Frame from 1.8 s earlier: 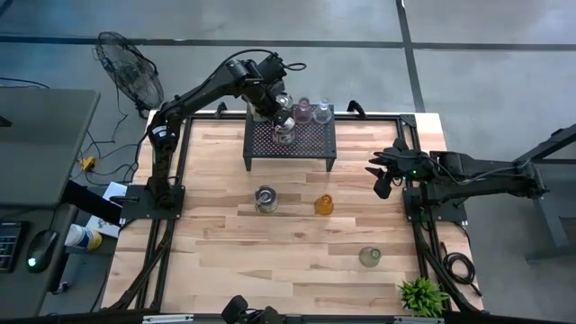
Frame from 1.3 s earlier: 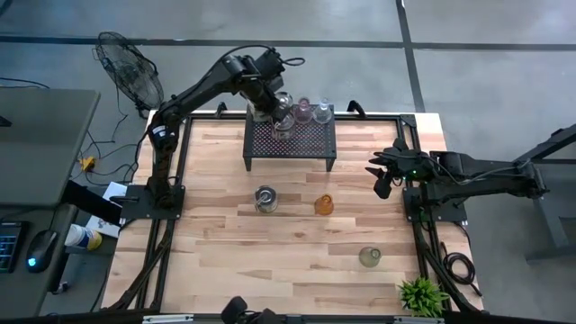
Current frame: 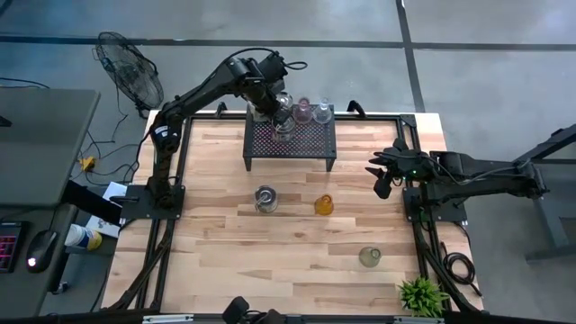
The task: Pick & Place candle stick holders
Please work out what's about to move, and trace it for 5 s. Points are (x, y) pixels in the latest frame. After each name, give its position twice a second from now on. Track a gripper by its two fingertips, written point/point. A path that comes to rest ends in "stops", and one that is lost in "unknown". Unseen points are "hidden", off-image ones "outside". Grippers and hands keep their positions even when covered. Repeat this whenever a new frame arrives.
robot's left gripper: (276, 114)/(276, 114) (276, 114)/(276, 114) (275, 114)/(275, 114) (274, 114)/(274, 114) (274, 114)/(274, 114) (274, 113)/(276, 114) (272, 109)/(275, 113) (262, 95)/(266, 98) (264, 98)/(267, 103) (265, 104)/(267, 109) (253, 132)/(255, 137)
robot's right gripper: (365, 168)/(368, 162) (365, 168)/(368, 162) (365, 168)/(368, 162) (365, 168)/(368, 162) (365, 168)/(368, 162) (365, 168)/(368, 162) (365, 169)/(367, 163) (362, 174)/(365, 168) (352, 171)/(355, 164) (340, 185)/(345, 174) (330, 200)/(334, 188)

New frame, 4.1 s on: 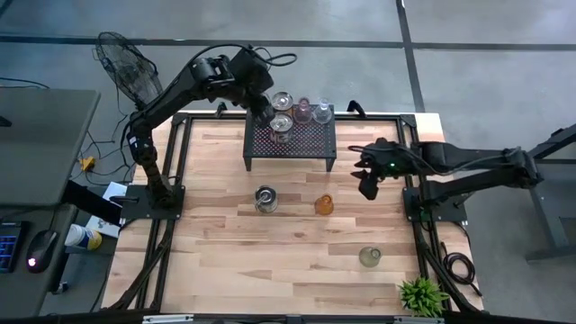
amber glass candle holder: (324, 205) (324, 205) (324, 205) (324, 205) (324, 205) (324, 205) (324, 205) (324, 205) (324, 205) (321, 201) (316, 178)
robot's left gripper: (265, 100)/(268, 105) (266, 110)/(268, 115) (247, 135)/(248, 140) (228, 144)/(230, 148) stops
robot's right gripper: (351, 174)/(353, 167) (337, 189)/(341, 178) (330, 200)/(334, 189) (323, 204)/(327, 193) (323, 203)/(327, 193) (327, 200)/(333, 190) (326, 200)/(331, 190) (325, 201)/(328, 195) (326, 201)/(327, 200) (325, 201)/(326, 200) (324, 164)/(324, 163)

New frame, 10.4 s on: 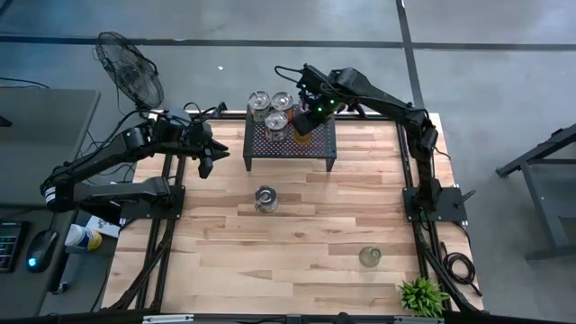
robot's right gripper: (307, 126)/(309, 125) (307, 127)/(310, 125) (305, 123)/(308, 122) (302, 119)/(304, 117) (311, 110)/(311, 110) (316, 132)/(316, 132) (310, 142)/(310, 142) (308, 143)/(308, 143) (304, 145)/(304, 145) (304, 139)/(304, 139) (305, 136)/(305, 136)

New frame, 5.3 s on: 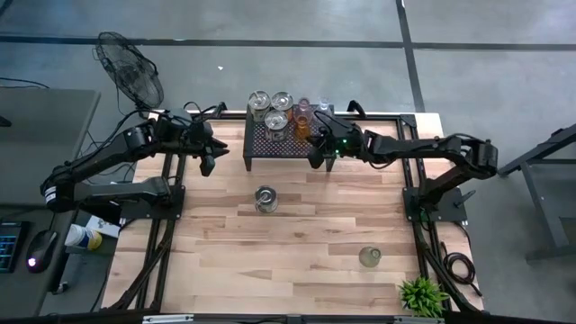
robot's left gripper: (228, 146)/(229, 150) (245, 140)/(246, 144) (260, 137)/(262, 142) (261, 125)/(263, 130) (266, 124)/(268, 128) (269, 128)/(271, 132) (271, 125)/(273, 130) (264, 126)/(267, 130) (249, 127)/(251, 131) (245, 136)/(247, 141) (243, 138)/(245, 143)
robot's right gripper: (305, 137)/(305, 137) (320, 136)/(320, 136) (338, 137)/(338, 137) (342, 140)/(342, 140) (342, 142)/(342, 142) (341, 142)/(341, 142) (342, 143)/(342, 143) (343, 145)/(343, 145) (348, 149)/(348, 149) (367, 159)/(368, 156) (377, 194)/(378, 191)

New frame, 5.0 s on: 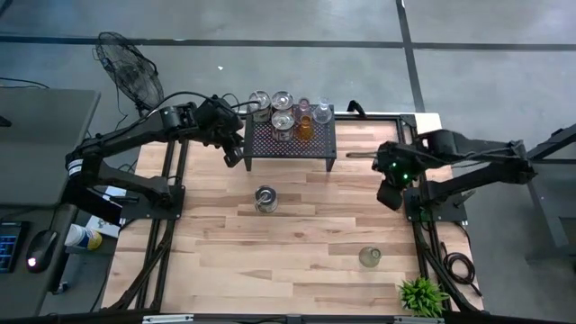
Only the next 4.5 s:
robot's right gripper: (377, 194)/(378, 191) (387, 223)/(387, 215) (386, 244)/(384, 231) (385, 253)/(384, 241) (386, 258)/(384, 246) (376, 251)/(374, 239) (375, 254)/(373, 242) (375, 255)/(373, 243) (375, 252)/(374, 248) (376, 253)/(375, 252)

